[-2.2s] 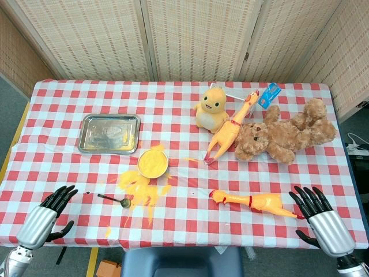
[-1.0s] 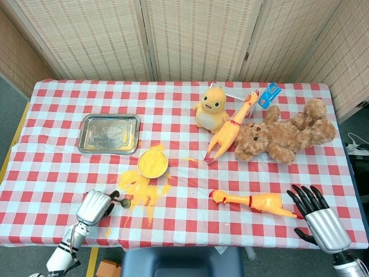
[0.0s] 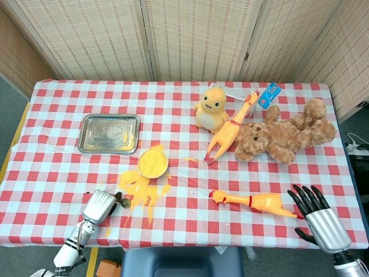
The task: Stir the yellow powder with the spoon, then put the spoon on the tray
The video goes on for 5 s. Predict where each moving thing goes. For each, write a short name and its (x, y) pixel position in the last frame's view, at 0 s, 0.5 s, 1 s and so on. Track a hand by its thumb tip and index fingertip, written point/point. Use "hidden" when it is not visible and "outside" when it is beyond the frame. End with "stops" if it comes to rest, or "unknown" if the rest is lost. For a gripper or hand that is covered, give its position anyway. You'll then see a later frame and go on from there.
small dark metal spoon: (116, 200) (115, 201) (114, 200) (116, 191) (129, 168) (145, 166) (144, 164) (145, 164) (145, 166) (149, 174) (152, 175)
left hand: (116, 203)/(120, 196) (116, 202)/(120, 197) (116, 200)/(119, 196) (118, 191)/(120, 186) (131, 167)/(134, 160) (148, 166)/(152, 158) (146, 163)/(150, 155) (141, 162)/(142, 154) (137, 167)/(138, 162) (144, 178)/(145, 173) (148, 182)/(150, 177)

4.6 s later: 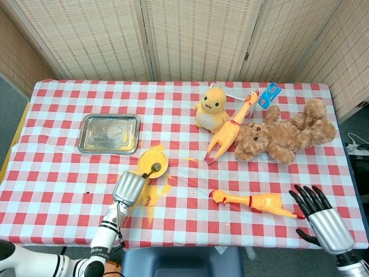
left hand: (144, 178)/(146, 174) (149, 183)/(151, 178) (155, 185)/(157, 180) (155, 190)/(157, 184) (156, 194)/(159, 188) (157, 196)/(162, 187) (161, 196)/(165, 186) (162, 194)/(165, 185) (160, 191)/(163, 184) (159, 189)/(161, 183) (158, 187)/(160, 182)
right hand: (296, 230)/(289, 191) (297, 230)/(291, 192) (298, 231)/(292, 192) (297, 233)/(289, 194) (294, 237)/(283, 199) (293, 238)/(283, 200) (294, 238)/(285, 199) stops

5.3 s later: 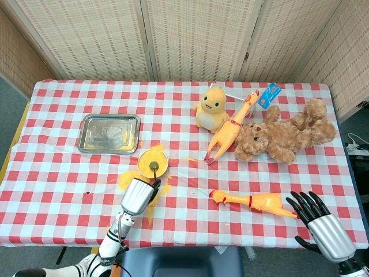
small dark metal spoon: (155, 174) (154, 175) (153, 175) (154, 173) (154, 172) (151, 173) (145, 166) (143, 161) (146, 166) (147, 167) (145, 163)
left hand: (158, 186)/(160, 181) (157, 184)/(158, 179) (156, 182)/(157, 176) (156, 178)/(157, 173) (156, 177)/(157, 172) (155, 175)/(156, 170) (148, 166)/(149, 160) (145, 161)/(147, 156) (148, 166)/(149, 161) (148, 167)/(149, 162) (144, 162)/(146, 157)

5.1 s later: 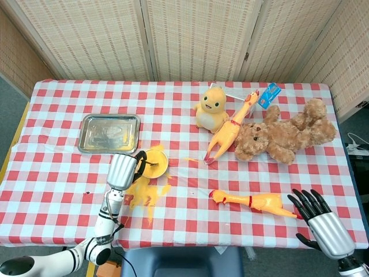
small dark metal spoon: (145, 162) (142, 158) (144, 160) (148, 166) (141, 156) (144, 160) (143, 166) (146, 170) (145, 167) (140, 158) (141, 160)
left hand: (144, 160)/(145, 156) (142, 157)/(144, 152) (144, 159)/(146, 155) (147, 164)/(148, 160) (141, 156)/(143, 151) (146, 162)/(148, 157) (146, 167)/(148, 163) (150, 171)/(152, 166) (149, 166)/(150, 162) (142, 157)/(144, 152) (143, 159)/(145, 154)

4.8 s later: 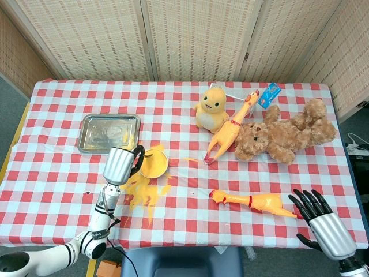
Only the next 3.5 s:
small dark metal spoon: (139, 156) (144, 166) (137, 154) (118, 131) (114, 126) (113, 132) (113, 139) (113, 140)
left hand: (142, 155)/(144, 150) (145, 165)/(146, 160) (136, 154)/(137, 149) (118, 130)/(119, 125) (116, 124)/(116, 119) (113, 121)/(114, 115) (112, 130)/(114, 119) (120, 160)/(124, 138)

